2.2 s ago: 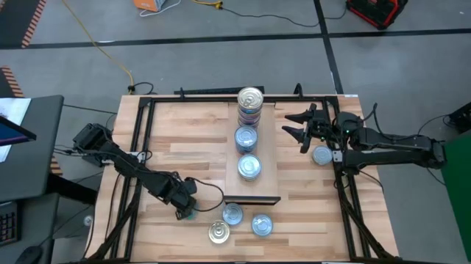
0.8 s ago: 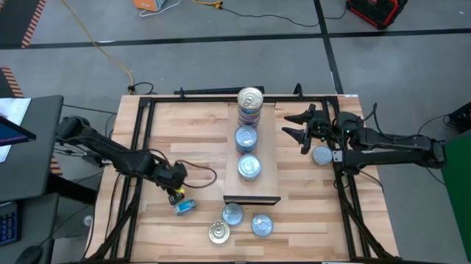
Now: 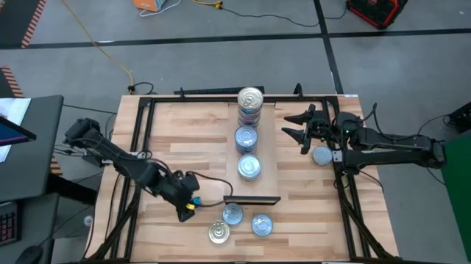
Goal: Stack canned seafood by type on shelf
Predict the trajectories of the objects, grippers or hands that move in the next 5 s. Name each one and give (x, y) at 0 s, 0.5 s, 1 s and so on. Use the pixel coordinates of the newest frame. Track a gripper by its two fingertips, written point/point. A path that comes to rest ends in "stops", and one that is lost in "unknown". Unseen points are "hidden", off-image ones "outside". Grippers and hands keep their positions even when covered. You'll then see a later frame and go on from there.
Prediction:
blue-label seafood can: (191, 203) hidden hidden hidden (213, 161) (239, 169) (252, 190) (253, 169) (254, 160) (251, 151) (242, 144)
robot's left gripper: (193, 195)/(197, 207) (190, 197)/(194, 209) (185, 201)/(188, 211) (188, 189)/(189, 197) (209, 156)/(208, 162) (240, 173)/(238, 180) (249, 180)/(245, 189) (247, 164)/(242, 174) (249, 156)/(245, 166) (245, 132)/(245, 141) (236, 139)/(236, 147)
robot's right gripper: (282, 128)/(284, 118) (282, 128)/(284, 118) (282, 128)/(284, 118) (282, 128)/(284, 118) (281, 129)/(284, 119) (281, 136)/(283, 126) (281, 140)/(282, 129) stops

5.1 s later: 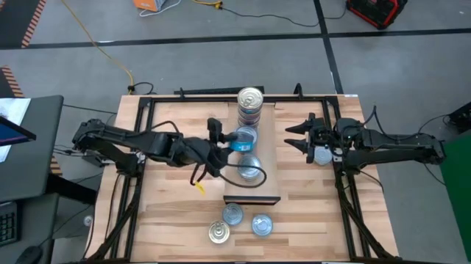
blue-label seafood can: (241, 142) (244, 134) stops
gold-lidded seafood can: (219, 232) (219, 232) (219, 232) (219, 232) (219, 232) (219, 232) (219, 232) (219, 232) (200, 207) (191, 190) (185, 177)
robot's left gripper: (237, 138)/(237, 146) (245, 132)/(243, 138) (242, 127)/(240, 135) (238, 127)/(237, 141) (239, 130)/(238, 144) (213, 169)/(213, 185) (211, 215)/(209, 230) (218, 230)/(215, 242) (194, 198)/(193, 208) (178, 173)/(182, 183) (174, 162)/(180, 169)

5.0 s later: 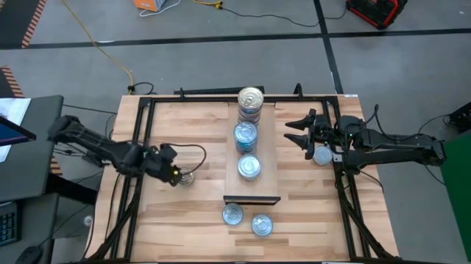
gold-lidded seafood can: (185, 177) (184, 176) (184, 171) (185, 164) (185, 158) (189, 155) (193, 155) (197, 157) hidden hidden hidden
robot's left gripper: (174, 162)/(180, 169) (179, 160)/(183, 165) (181, 162)/(184, 167) (183, 166)/(183, 166) (175, 163)/(175, 163) (180, 146)/(180, 146) (192, 142)/(195, 153) (199, 147)/(194, 160) (194, 151)/(189, 161) (189, 142)/(182, 151) (190, 139)/(177, 148)
robot's right gripper: (284, 134)/(285, 124) (283, 137)/(284, 127) (283, 137)/(284, 127) (283, 137)/(284, 127) (283, 137)/(284, 127) (283, 137)/(284, 127) (280, 138)/(281, 128) (275, 139)/(277, 129) stops

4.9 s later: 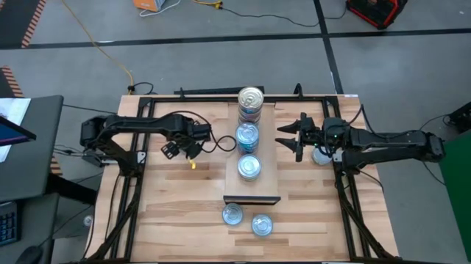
gold-lidded seafood can: hidden (185, 146) (187, 146) hidden (191, 117) (220, 106) (244, 95) (248, 90) (252, 96) (250, 95) (249, 93)
robot's left gripper: (191, 138)/(178, 148) (187, 137)/(174, 143) (183, 137)/(175, 142) (165, 129)/(160, 136) (185, 114)/(184, 124) (217, 84)/(220, 93) (238, 93)/(239, 98) (240, 88)/(242, 92) (244, 94)/(246, 99) (244, 89)/(247, 96) (242, 87)/(244, 92)
robot's right gripper: (275, 139)/(277, 129) (275, 139)/(277, 129) (275, 139)/(277, 129) (275, 140)/(277, 130) (275, 139)/(277, 129) (275, 139)/(277, 129) (275, 139)/(277, 129) (275, 138)/(277, 129) (275, 138)/(277, 129) (275, 138)/(277, 128) (278, 123)/(280, 111)

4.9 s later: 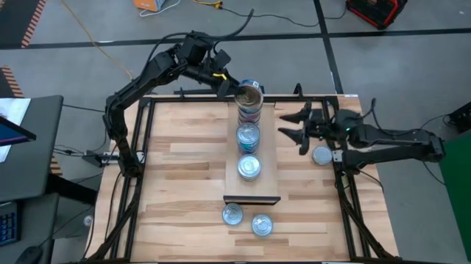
robot's left gripper: (242, 87)/(245, 93) (241, 86)/(243, 89) (242, 86)/(244, 88) (244, 83)/(247, 90) (242, 84)/(245, 92) (242, 82)/(245, 92) (241, 77)/(244, 89) (228, 67)/(231, 83) (220, 108)/(221, 125) (215, 150)/(215, 166) (213, 156)/(214, 172)
robot's right gripper: (278, 129)/(279, 118) (266, 97)/(271, 86) (255, 87)/(259, 77) (253, 89)/(258, 79) (258, 92)/(263, 83) (260, 94)/(266, 85) (264, 91)/(269, 82) (271, 98)/(276, 88) (279, 132)/(284, 122) (294, 164)/(302, 156) (311, 158)/(322, 152)

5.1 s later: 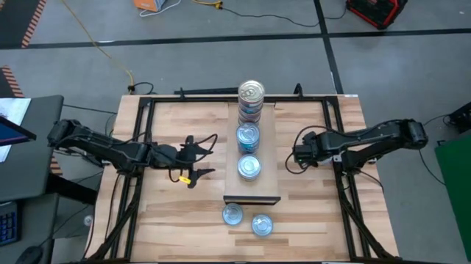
pale silver seafood can: (322, 155) (322, 155) hidden hidden (302, 172) (300, 179) (294, 186) (288, 185) (286, 182) (283, 178) (283, 176)
robot's right gripper: (311, 157)/(322, 151) (311, 160)/(319, 154) (314, 161)/(319, 157) (312, 163)/(316, 160) (299, 183)/(302, 178) (302, 183)/(303, 182) (299, 193)/(299, 193) (300, 192)/(300, 191) (294, 201)/(302, 191) (282, 184)/(292, 174) (279, 179)/(290, 169)

